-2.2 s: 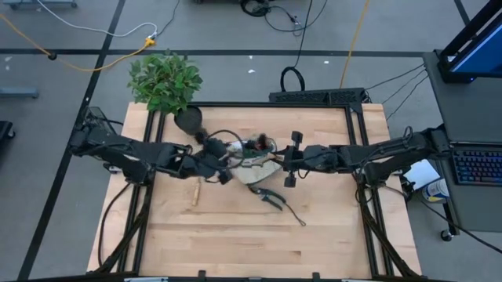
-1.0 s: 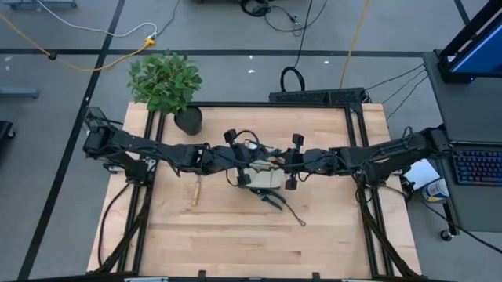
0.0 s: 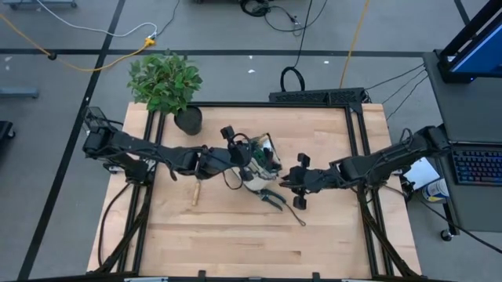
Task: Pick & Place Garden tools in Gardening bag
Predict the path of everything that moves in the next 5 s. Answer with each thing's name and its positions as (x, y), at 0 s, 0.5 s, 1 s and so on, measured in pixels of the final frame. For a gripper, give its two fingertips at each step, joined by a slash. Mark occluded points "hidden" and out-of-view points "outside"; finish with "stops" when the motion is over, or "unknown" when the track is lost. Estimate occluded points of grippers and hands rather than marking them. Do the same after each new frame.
canvas gardening bag: (257, 163) (256, 164) (256, 165) (255, 167) (256, 170) (254, 176) (253, 175) (252, 173) (251, 171) (251, 169) (255, 167)
wooden-handled mini trowel: (271, 180) (281, 185) (281, 159) (266, 147) (269, 155) (269, 162) hidden hidden hidden hidden hidden
robot's right gripper: (280, 183)/(281, 180) (285, 194)/(285, 191) (288, 162)/(290, 160) (265, 158)/(266, 156) (263, 179)/(264, 177) (264, 181)/(265, 176) (273, 176)/(273, 170) (279, 172)/(283, 168) (273, 169)/(276, 167) (267, 166)/(268, 164) (268, 163)/(268, 163)

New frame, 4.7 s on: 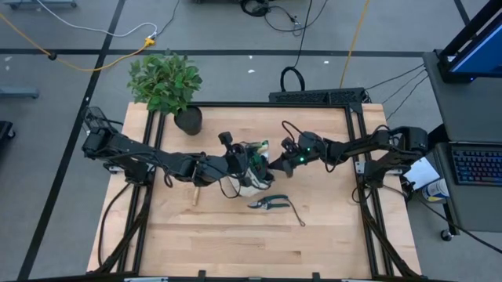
canvas gardening bag: (250, 168) (259, 165) (264, 164) (267, 163) stops
robot's left gripper: (256, 146)/(257, 148) (254, 147)/(254, 149) (254, 156)/(254, 157) (250, 158)/(251, 161) (248, 158)/(249, 169) (230, 167)/(232, 180) (215, 179)/(221, 190) (192, 179)/(202, 186) (192, 181)/(201, 187) (195, 187)/(199, 189) (210, 184)/(211, 187)
robot's right gripper: (268, 166)/(268, 165) (270, 159)/(270, 158) (281, 157)/(281, 157) (282, 159)/(282, 159) (281, 159)/(281, 157) (281, 159)/(282, 153) (287, 156)/(287, 148) (287, 161)/(287, 153) (287, 166)/(286, 157) (287, 166)/(286, 157) (294, 170)/(294, 161)

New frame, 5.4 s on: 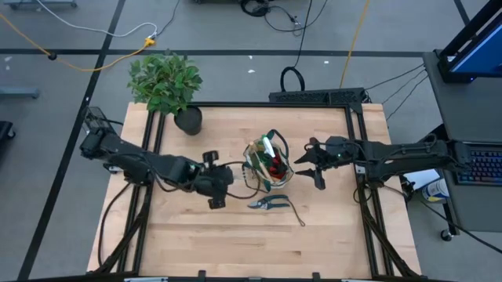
robot's left gripper: (229, 175)/(229, 179) (259, 169)/(257, 173) (269, 164)/(267, 168) (263, 159)/(260, 164) (265, 159)/(259, 167) (260, 143)/(257, 153) (249, 141)/(248, 150) (253, 152)/(253, 152) (260, 155)/(260, 155) (257, 146)/(257, 146) (261, 150)/(261, 150)

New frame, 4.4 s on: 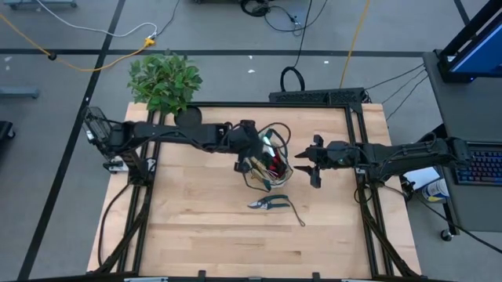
green pruning shears: (269, 202) (269, 202) (269, 202) (269, 202) (269, 202) (269, 202) (269, 207) (269, 176) (264, 152) (260, 153) (265, 157)
robot's left gripper: (256, 147)/(256, 147) (261, 149)/(261, 149) (248, 154)/(248, 155) (223, 153)/(223, 154) (223, 163)/(224, 163) stops
robot's right gripper: (294, 166)/(295, 157) (293, 165)/(294, 156) (293, 162)/(295, 154) (286, 176)/(286, 166) (283, 211)/(281, 202) (282, 212)/(281, 203) (282, 209)/(282, 207) (276, 203)/(275, 201) (267, 158)/(267, 156) (268, 170)/(269, 168) (277, 169)/(278, 167)

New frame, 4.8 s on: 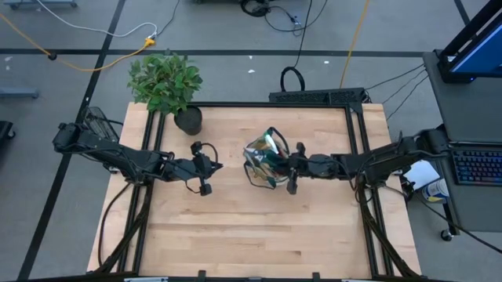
robot's left gripper: (223, 165)/(223, 166) (223, 164)/(223, 166) (223, 164)/(223, 166) (223, 164)/(224, 165) (225, 164)/(226, 165) (225, 164)/(226, 165) (240, 174)/(240, 175) (255, 170)/(255, 171) (255, 171)/(255, 172) (255, 165)/(253, 172) (258, 160)/(257, 165)
robot's right gripper: (273, 166)/(274, 164) (279, 171)/(280, 169) (278, 171)/(280, 165) (276, 157)/(278, 148) (270, 165)/(271, 158) (274, 160)/(277, 153) (274, 157)/(276, 151) stops

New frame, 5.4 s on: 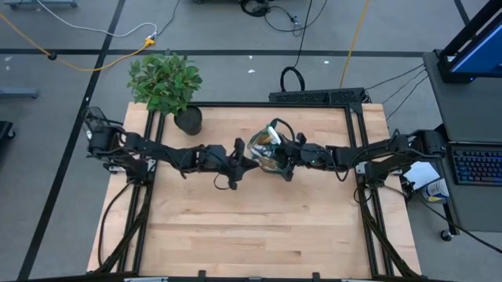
wooden-handled garden tool: (266, 161) (263, 166) (260, 168) stops
robot's left gripper: (259, 164)/(258, 165) (256, 157)/(256, 158) (250, 161)/(250, 162) (245, 164)/(246, 165) (244, 160)/(245, 164) (230, 149)/(233, 156) (192, 139)/(192, 139) (181, 137)/(181, 137) (193, 156)/(193, 156) (195, 151)/(195, 151) (196, 149)/(196, 151)
robot's right gripper: (275, 155)/(278, 149) (272, 167)/(274, 160) (278, 157)/(279, 150) (285, 153)/(289, 148) (282, 151)/(286, 145) (284, 154)/(286, 147) (301, 152)/(301, 151) (310, 149)/(310, 149) (318, 153)/(318, 153) (323, 154)/(323, 154) (319, 156)/(319, 156)

